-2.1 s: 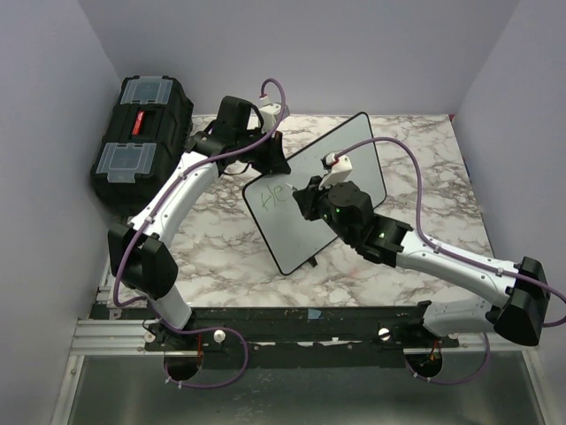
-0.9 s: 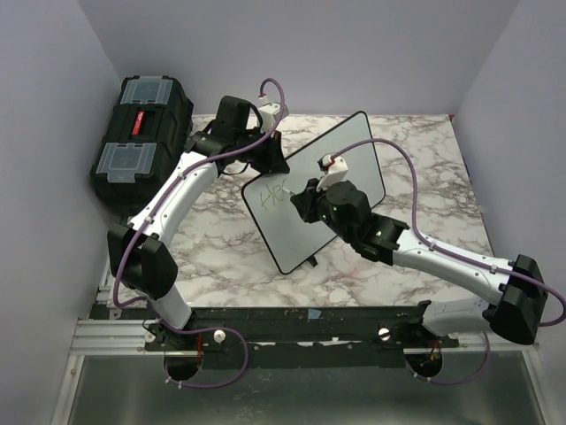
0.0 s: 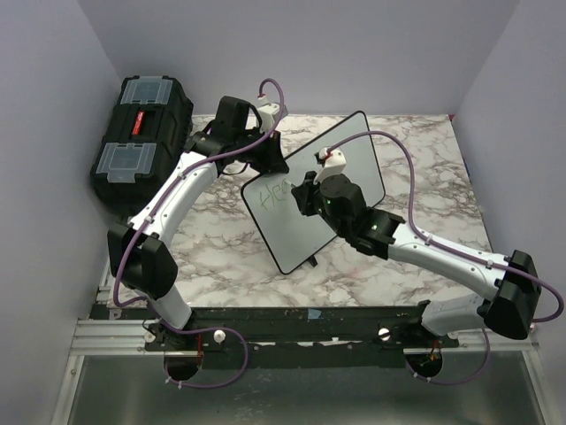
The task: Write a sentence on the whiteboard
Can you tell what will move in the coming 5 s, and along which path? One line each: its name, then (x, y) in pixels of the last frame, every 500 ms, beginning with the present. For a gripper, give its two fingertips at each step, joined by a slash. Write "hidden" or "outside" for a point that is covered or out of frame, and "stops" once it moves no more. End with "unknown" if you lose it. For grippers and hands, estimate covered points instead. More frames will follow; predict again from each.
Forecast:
robot's right gripper: (295, 188)/(298, 187) (294, 186)/(296, 185) (297, 193)/(300, 192) (301, 198)/(304, 198) (302, 192)/(304, 191) (307, 180)/(310, 180) (304, 181)/(306, 181) (299, 181)/(301, 180) (300, 184)/(302, 183) (304, 194)/(307, 194) (304, 194)/(306, 194)

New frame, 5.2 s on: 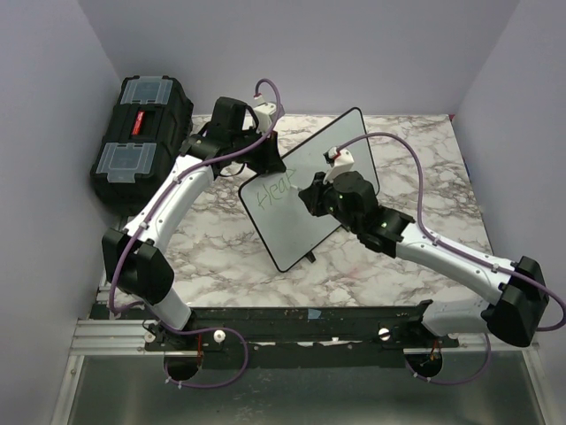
white marker with green ink: (307, 195) (306, 188) (309, 180) (321, 172) (319, 173) (316, 176) (318, 178) (324, 173) (322, 169) (319, 170) (318, 172)
robot's right gripper: (302, 191)/(305, 191) (301, 184)/(304, 184) (304, 176)/(307, 176) (320, 164)/(322, 164) (317, 167)/(320, 167) (310, 175)/(313, 174) (313, 174)/(316, 174) (319, 170)/(322, 170) (316, 164)/(318, 164) (312, 164)/(314, 163) (311, 171)/(314, 171)

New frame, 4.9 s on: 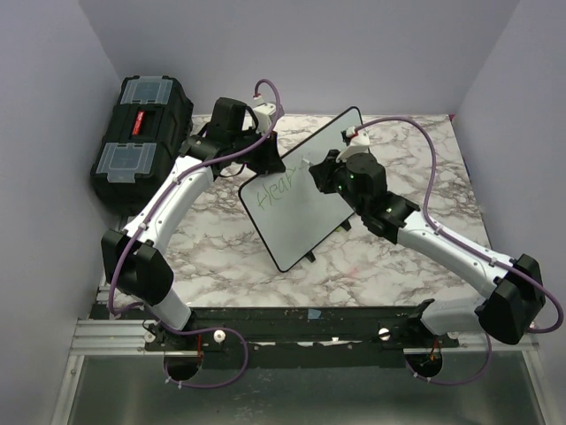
white marker with green ink: (317, 171) (320, 179) (323, 180) (328, 170) (335, 169) (334, 177) (333, 185) (332, 194) (331, 203) (317, 218) (300, 224)
robot's right gripper: (311, 168)/(313, 168) (314, 181)/(317, 181) (317, 180)/(320, 180) (323, 167)/(325, 167) (331, 163)/(333, 163) (331, 170)/(333, 170) (326, 185)/(328, 185) (326, 188)/(328, 188) (328, 195)/(330, 195) (314, 211)/(316, 210) (290, 229)/(292, 228)

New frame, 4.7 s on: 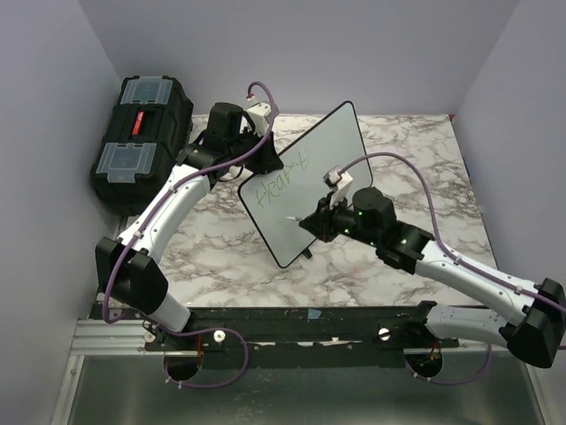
white marker with green ink: (309, 223) (294, 225) (286, 223) (284, 227) (287, 234) (286, 231) (284, 223) (287, 223) (289, 227) (294, 229) (296, 226)
robot's right gripper: (301, 222)/(302, 220) (286, 223)/(288, 222) (274, 221)/(276, 219) (276, 221)/(278, 220) (281, 231)/(283, 230) (280, 227)/(282, 225) (279, 219)/(282, 218) (281, 219)/(283, 217) (284, 223)/(286, 222) (291, 228)/(293, 227) (292, 223)/(294, 222)

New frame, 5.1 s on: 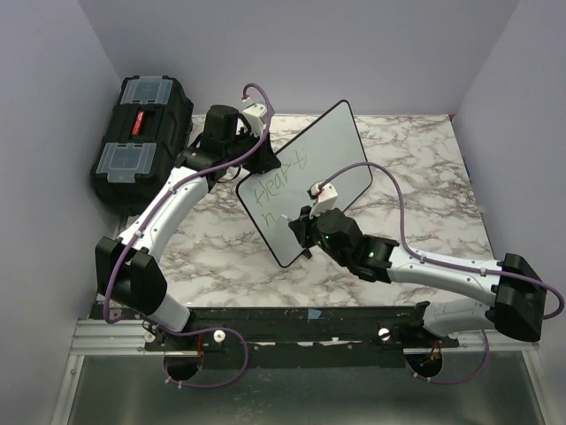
white marker with green ink: (296, 225) (291, 219) (291, 223) (292, 227) (291, 220) (292, 217) (294, 219) (296, 217) (293, 214) (294, 216) (300, 228)
robot's right gripper: (291, 222)/(293, 221) (285, 215)/(288, 214) (284, 216)/(287, 216) (286, 223)/(289, 222) (290, 218)/(292, 218) (286, 212)/(288, 211) (290, 217)/(292, 216) (292, 214)/(294, 213) (288, 209)/(290, 209) (288, 210)/(291, 209) (296, 223)/(298, 223)

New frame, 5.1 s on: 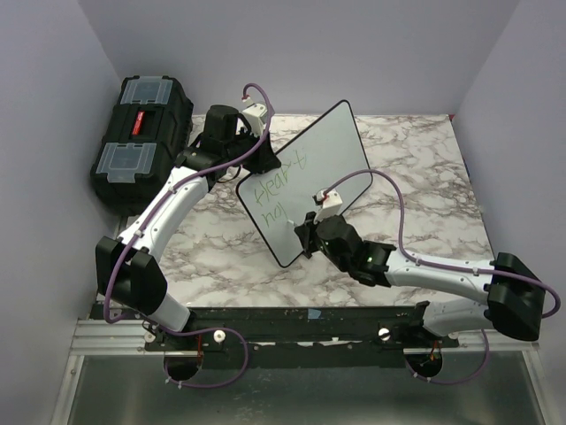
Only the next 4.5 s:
white marker with green ink: (302, 231) (299, 221) (294, 216) (292, 213) (295, 212) (297, 215) (296, 220) (300, 215) (308, 208) (327, 199)
robot's right gripper: (297, 226)/(300, 226) (296, 218)/(298, 218) (288, 213)/(291, 212) (288, 208)/(291, 208) (291, 207)/(294, 206) (293, 211)/(296, 210) (290, 217)/(292, 216) (294, 211)/(297, 210) (305, 201)/(307, 200) (321, 198)/(323, 197)

